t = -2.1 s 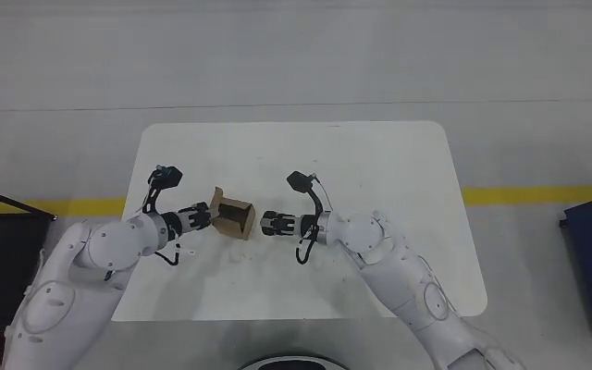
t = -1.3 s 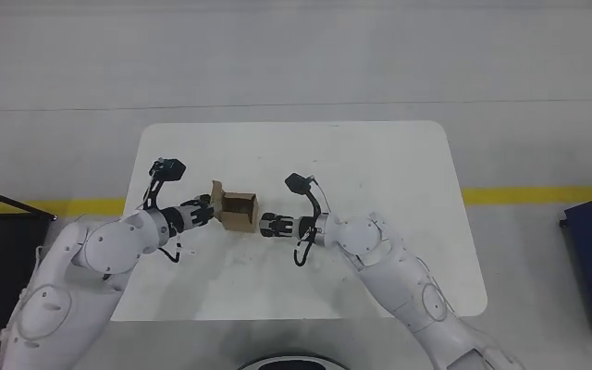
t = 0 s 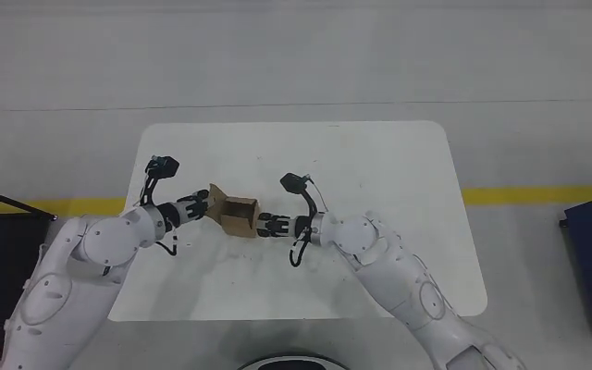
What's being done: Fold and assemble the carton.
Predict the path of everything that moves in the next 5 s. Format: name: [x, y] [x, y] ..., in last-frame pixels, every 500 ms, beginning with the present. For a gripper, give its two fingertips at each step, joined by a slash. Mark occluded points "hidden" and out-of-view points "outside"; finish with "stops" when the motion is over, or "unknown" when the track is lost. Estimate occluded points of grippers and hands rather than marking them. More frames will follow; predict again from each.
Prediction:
brown cardboard carton: [237, 216] [243, 220] [245, 221] [246, 221] [246, 222] [245, 223] [246, 224] [247, 226] [248, 227] stops
left gripper: [218, 200]/[217, 203] [228, 204]/[227, 207] [231, 205]/[230, 209] [233, 205]/[232, 209] [241, 200]/[238, 207] [253, 190]/[244, 207] [256, 184]/[247, 206] [258, 178]/[251, 206] [261, 177]/[254, 208] [267, 183]/[257, 214] [272, 189]/[262, 218]
right gripper: [256, 224]/[256, 227] [254, 221]/[255, 227] [249, 216]/[250, 224] [245, 213]/[246, 220] [243, 215]/[244, 221] [241, 218]/[242, 223] [244, 219]/[245, 223] [246, 220]/[247, 224] [256, 221]/[256, 224] [276, 222]/[276, 225] [266, 230]/[266, 232]

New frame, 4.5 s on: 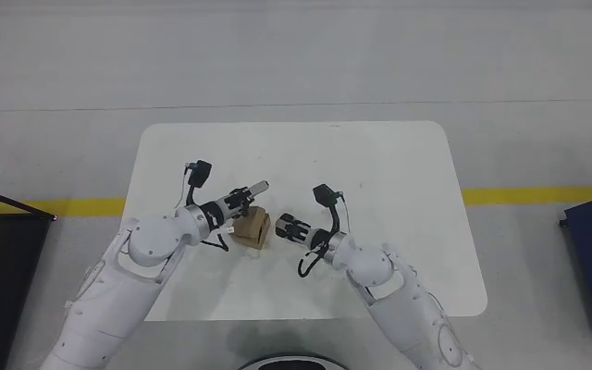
right gripper: [276, 222]/[276, 225] [266, 230]/[266, 232] [262, 230]/[262, 233] [259, 229]/[259, 232] stops

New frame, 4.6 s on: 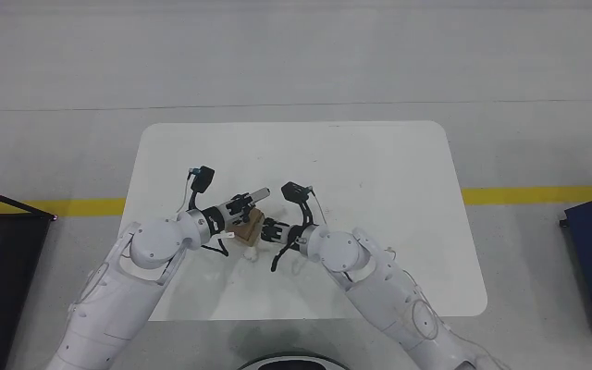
left gripper: [269, 191]/[256, 218] [270, 191]/[257, 219] [271, 192]/[258, 219] [270, 192]/[258, 219] [268, 192]/[255, 219] [268, 192]/[255, 219] [269, 192]/[256, 219] [247, 174]/[237, 206] [200, 137]/[198, 180] [192, 134]/[192, 179] [192, 134]/[192, 179]
right gripper: [258, 228]/[258, 230] [258, 227]/[258, 230] [259, 227]/[259, 230] [258, 226]/[258, 229] [256, 225]/[256, 228] [250, 218]/[253, 222] [249, 216]/[253, 220] [250, 215]/[254, 219] [251, 215]/[253, 218] [240, 215]/[241, 219] [236, 213]/[238, 216]

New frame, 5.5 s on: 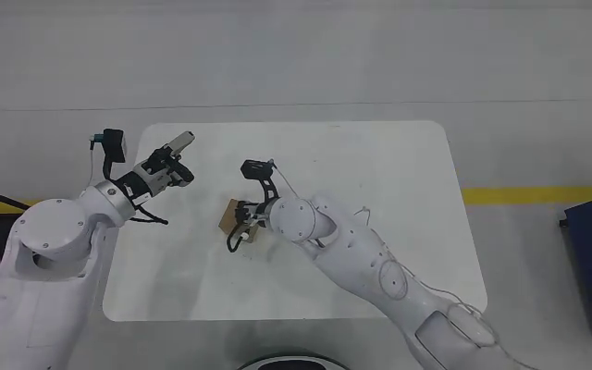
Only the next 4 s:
brown cardboard carton: [240, 221] [240, 220] [240, 220] [240, 219] [240, 213] [245, 202] stops
right gripper: [236, 213]/[238, 216] [237, 214]/[238, 217] [239, 216]/[240, 219] [235, 219]/[236, 223] [232, 224]/[234, 228] [242, 223]/[243, 227] [262, 215]/[264, 218] [274, 200]/[286, 211] [281, 191]/[299, 207]

